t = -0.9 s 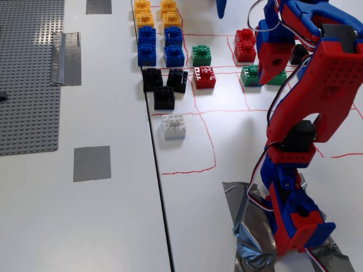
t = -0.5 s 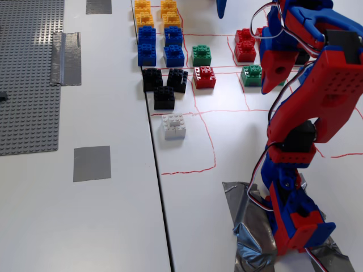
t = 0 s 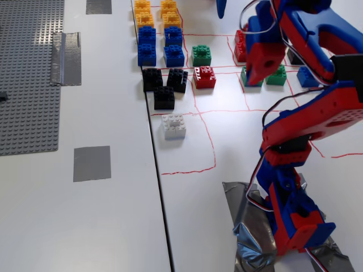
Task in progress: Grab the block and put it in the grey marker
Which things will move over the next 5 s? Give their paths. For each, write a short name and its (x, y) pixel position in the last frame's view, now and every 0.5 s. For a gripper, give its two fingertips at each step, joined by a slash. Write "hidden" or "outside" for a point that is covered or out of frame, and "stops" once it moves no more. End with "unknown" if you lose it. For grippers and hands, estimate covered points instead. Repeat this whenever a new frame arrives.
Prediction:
white block: (174, 126) (174, 126) (174, 126) (174, 126) (174, 126) (174, 127) (166, 117) (131, 110) (97, 140) (94, 160) (94, 163)
red and blue gripper: (248, 82)/(249, 86) (193, 103)/(194, 108) (192, 119)/(194, 125) (184, 125)/(187, 131) (178, 131)/(180, 137) (169, 122)/(179, 138) (156, 108)/(170, 129) (121, 103)/(141, 121) (83, 138)/(112, 145) (78, 160)/(110, 162) (73, 160)/(113, 161)

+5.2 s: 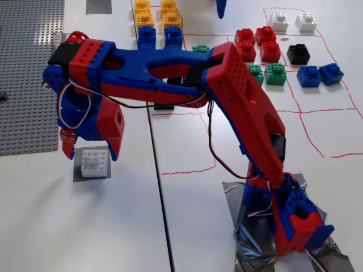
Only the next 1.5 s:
red and blue gripper: (70, 159)/(115, 160) (102, 116)/(108, 118) (142, 56)/(148, 59) (211, 27)/(214, 32)

